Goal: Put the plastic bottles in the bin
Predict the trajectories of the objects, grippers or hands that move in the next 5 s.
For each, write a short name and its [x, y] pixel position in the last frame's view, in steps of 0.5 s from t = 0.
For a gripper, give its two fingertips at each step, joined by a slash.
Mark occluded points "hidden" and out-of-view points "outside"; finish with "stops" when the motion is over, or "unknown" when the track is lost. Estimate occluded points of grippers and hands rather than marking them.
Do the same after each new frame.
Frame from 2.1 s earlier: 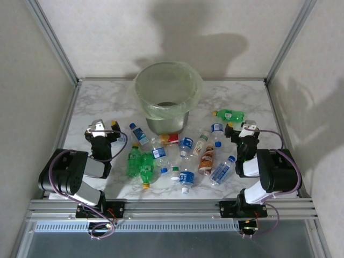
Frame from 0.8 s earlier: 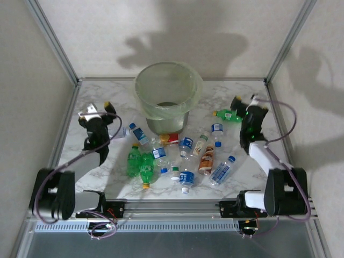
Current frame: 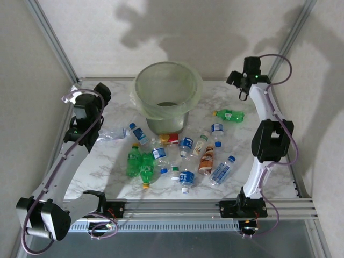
green bottle with yellow cap: [230, 116] [230, 116] [228, 120] [227, 123] [227, 126] [227, 129] [229, 131] [233, 125] [223, 111] [202, 94] [182, 78]
robot's left gripper: [87, 100]/[100, 86] [103, 97]/[116, 84] [105, 97]/[118, 84] [108, 97]/[121, 84] [108, 94]/[121, 82] [111, 94]/[124, 82] [109, 89]/[122, 77] [108, 88]/[120, 75] [107, 83]/[120, 70] stops
robot's right gripper: [233, 81]/[248, 89] [222, 98]/[236, 105] [220, 111]/[234, 117] [221, 116]/[236, 124] [216, 118]/[233, 124] [217, 122]/[234, 127] [220, 127]/[234, 131] [226, 123]/[238, 128] [230, 89]/[242, 95] [189, 59]/[201, 63] [169, 65]/[183, 69]

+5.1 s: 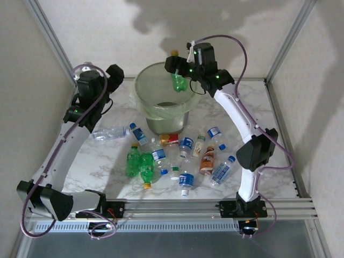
clear unlabelled bottle: [110, 134] [110, 134] [110, 134] [110, 134] [110, 134] [110, 134] [110, 135] [108, 131] [99, 110] [101, 64] [141, 72]
robot's left gripper: [104, 83]/[117, 69] [87, 104]/[98, 86] [95, 141]/[104, 124] [103, 145]/[110, 128] [107, 140]/[113, 124] [110, 141]/[115, 128] [109, 140]/[113, 129] [107, 139]/[111, 131] [101, 123]/[104, 115] [96, 67]/[100, 57] [149, 68]/[157, 63]
robot's right gripper: [167, 64]/[182, 68] [162, 65]/[179, 68] [154, 77]/[175, 76] [159, 81]/[179, 80] [160, 85]/[179, 84] [164, 87]/[182, 85] [167, 88]/[185, 88] [172, 85]/[191, 86] [176, 85]/[194, 86] [180, 83]/[198, 85] [190, 81]/[209, 84]

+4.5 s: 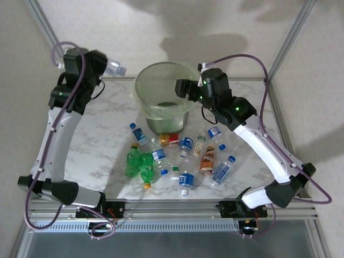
clear unlabelled bottle: [101, 64] [141, 72] [162, 85] [171, 102] hidden hidden hidden hidden hidden hidden hidden
blue-capped bottle with dark blue label: [216, 135] [216, 135] [216, 135] [216, 135] [216, 135] [216, 135] [216, 135] [215, 134] [217, 134] [219, 133] [223, 118]
robot's left gripper: [97, 66]/[101, 56] [150, 69]/[157, 63] [150, 78]/[161, 73] [150, 76]/[164, 69] [157, 70]/[173, 63] [156, 80]/[173, 76] [148, 85]/[164, 80] [149, 83]/[164, 77] stops
robot's right gripper: [180, 83]/[198, 85] [190, 81]/[209, 84] [198, 83]/[217, 88] [207, 86]/[227, 94] [215, 109]/[234, 116] [209, 120]/[228, 125] [209, 128]/[227, 131] [209, 127]/[225, 130] [212, 125]/[225, 129] [214, 129]/[224, 132] [218, 114]/[228, 117]

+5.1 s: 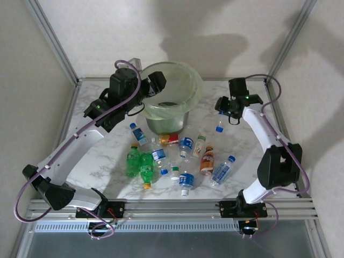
blue-capped bottle with dark blue label: [224, 114] [221, 85] [208, 78] [195, 74] [184, 72] [172, 71] [168, 94] hidden hidden hidden hidden
robot's left gripper: [148, 82]/[162, 76] [167, 81]/[179, 77] [187, 93]/[197, 93] [193, 97]/[199, 98] [191, 96]/[195, 97] [165, 80]/[170, 79] [160, 89]/[172, 87] [143, 77]/[159, 72] [140, 70]/[155, 63] [149, 72]/[164, 66] [153, 75]/[167, 69]
robot's right gripper: [220, 108]/[229, 112] [219, 70]/[226, 76] [205, 60]/[209, 66] [193, 61]/[197, 67] [191, 61]/[198, 70] [199, 66]/[211, 79] [205, 74]/[219, 87] [207, 71]/[223, 83] [219, 120]/[237, 131] [221, 156]/[238, 167] [219, 158]/[235, 168]

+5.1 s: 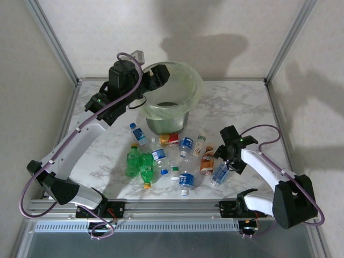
blue-capped bottle with pale blue label: [221, 171] [222, 167] [222, 163] [220, 148] [216, 117] [212, 92] [204, 88] [191, 77] [177, 67] [168, 63] [165, 71]
robot's left gripper: [153, 75]/[167, 69] [155, 76]/[168, 70] [155, 78]/[168, 72] [155, 77]/[169, 71] [177, 86]/[194, 83] [196, 100]/[211, 105] [200, 102]/[211, 107] [201, 103]/[210, 106] [183, 88]/[194, 90] [161, 77]/[173, 77] [159, 84]/[170, 83]
robot's right gripper: [219, 158]/[235, 168] [219, 160]/[231, 169] [220, 162]/[230, 168] [222, 130]/[232, 138] [223, 86]/[231, 94] [210, 74]/[218, 82] [206, 73]/[214, 81] [205, 71]/[214, 81] [213, 69]/[226, 82] [212, 90]/[227, 103] [215, 103]/[229, 116]

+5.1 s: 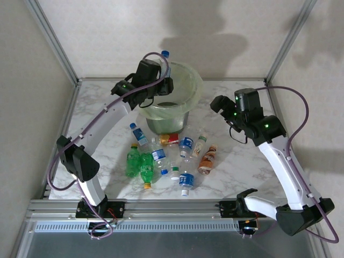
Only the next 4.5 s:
blue-capped bottle with pale blue label: [165, 73] [164, 80] [158, 101] [160, 102] [163, 102] stops
brown coffee bottle: [207, 160] [207, 160] [207, 160] [207, 160] [207, 160] [207, 160] [209, 161] [211, 161] [214, 149] [218, 113]
robot's left gripper: [158, 85]/[170, 84] [156, 87]/[170, 87] [145, 80]/[164, 78] [98, 87]/[119, 79] [119, 86]/[138, 79] [131, 80]/[149, 74] [135, 78]/[153, 72] [137, 77]/[154, 72] [141, 78]/[158, 72] [150, 73]/[166, 67]
robot's right gripper: [215, 104]/[230, 117] [218, 109]/[233, 122] [217, 110]/[233, 123] [210, 117]/[226, 127] [203, 148]/[219, 156] [201, 158]/[217, 164] [201, 164]/[216, 170] [203, 165]/[214, 170] [207, 159]/[217, 164] [209, 121]/[220, 126]

